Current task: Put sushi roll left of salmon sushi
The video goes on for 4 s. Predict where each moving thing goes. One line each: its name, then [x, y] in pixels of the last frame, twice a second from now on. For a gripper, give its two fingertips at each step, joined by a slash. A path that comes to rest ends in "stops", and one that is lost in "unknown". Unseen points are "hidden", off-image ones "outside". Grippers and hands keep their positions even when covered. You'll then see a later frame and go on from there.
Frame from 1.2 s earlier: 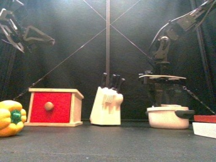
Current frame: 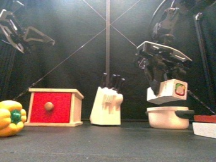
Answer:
toy sushi roll: [167, 92] [159, 99] [151, 107] [142, 115] [139, 114] [136, 114] [134, 115] [133, 124] [132, 125]
right gripper: [157, 95]/[176, 94] [146, 103]/[168, 102] [136, 111]/[160, 110] [126, 118]/[152, 119] [123, 119]/[149, 119] [119, 119]/[146, 119] [116, 120]/[143, 119] [113, 122]/[145, 121] [111, 123]/[147, 122]

